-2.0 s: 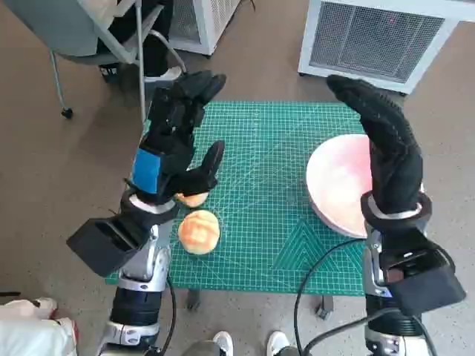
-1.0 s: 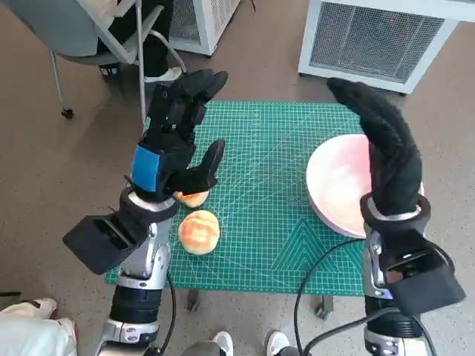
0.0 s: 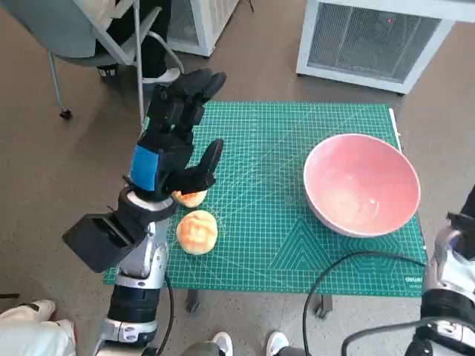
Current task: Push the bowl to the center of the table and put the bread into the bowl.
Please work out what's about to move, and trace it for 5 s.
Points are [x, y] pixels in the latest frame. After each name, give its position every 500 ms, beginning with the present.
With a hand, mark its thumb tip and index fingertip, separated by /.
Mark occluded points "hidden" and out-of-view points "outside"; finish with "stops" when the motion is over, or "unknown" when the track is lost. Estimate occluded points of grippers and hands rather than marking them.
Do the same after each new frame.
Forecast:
pink bowl: [364, 185] [364, 185] [364, 185] [342, 177] [312, 175] [292, 174] [286, 174] stops
hand on the left: [220, 140]/[223, 74] [219, 140]/[223, 75] [212, 138]/[217, 72] [203, 135]/[205, 69] [196, 138]/[193, 73] [187, 142]/[183, 76] [176, 150]/[180, 89] [161, 164]/[184, 111] [161, 178]/[196, 133] [163, 188]/[204, 153] [165, 192]/[206, 164]
hand on the right: outside [474, 148]/[468, 138] [461, 161]/[430, 153] [427, 153]/[397, 148] [400, 135]/[371, 131] [380, 120]/[351, 117] [386, 104]/[347, 94] [415, 82]/[354, 52] [425, 108]/[345, 52] [424, 135]/[337, 69] [423, 139]/[337, 73]

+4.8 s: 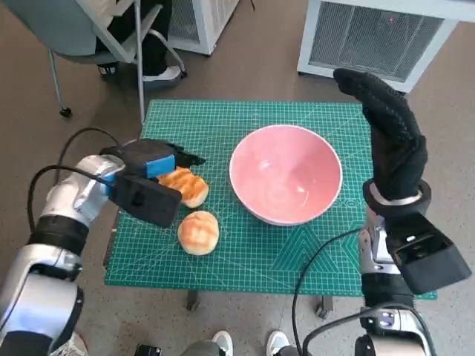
long striped bread: [183, 182] [183, 182] [182, 181] [181, 148] [191, 105] [246, 123] [275, 154] [287, 168] [288, 178] [274, 185] [272, 186]
hand on the left: [163, 191]/[205, 160] [168, 194]/[208, 169] [170, 192]/[204, 175] [170, 163]/[203, 138] [180, 126]/[215, 89] [233, 140]/[273, 108] [262, 167]/[302, 143] [261, 173]/[308, 142] [241, 179]/[292, 139] [199, 194]/[247, 151] [196, 216]/[240, 175]
hand on the right: [422, 137]/[336, 72] [424, 141]/[338, 75] [426, 144]/[339, 76] [425, 146]/[339, 78] [424, 146]/[338, 79] [423, 147]/[336, 79] [428, 152]/[341, 81] [434, 156]/[347, 84] [435, 157]/[348, 86] [430, 157]/[344, 87] [430, 159]/[343, 88]

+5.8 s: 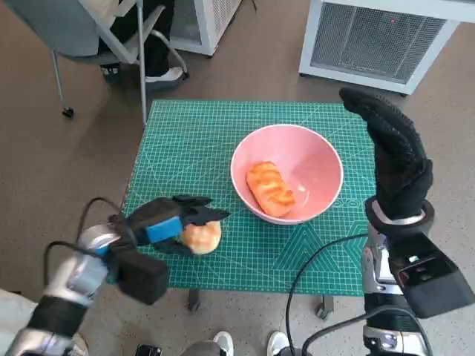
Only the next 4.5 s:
round bread bun: [200, 232] [204, 225] [196, 210] [192, 176] [237, 139] [286, 151] [292, 163] [297, 173] [298, 170] [302, 168]
hand on the left: [191, 252]/[229, 214] [200, 246]/[232, 214] [194, 230]/[221, 203] [190, 198]/[217, 166] [234, 162]/[268, 128] [276, 170]/[317, 141] [282, 169]/[325, 124] [285, 162]/[322, 100] [271, 137]/[279, 57] [246, 133]/[250, 61]
hand on the right: [430, 161]/[342, 91] [430, 165]/[342, 94] [431, 166]/[343, 95] [431, 165]/[344, 94] [428, 162]/[342, 94] [430, 162]/[344, 94] [437, 166]/[351, 94] [444, 167]/[358, 92] [451, 157]/[360, 82] [454, 145]/[358, 67]

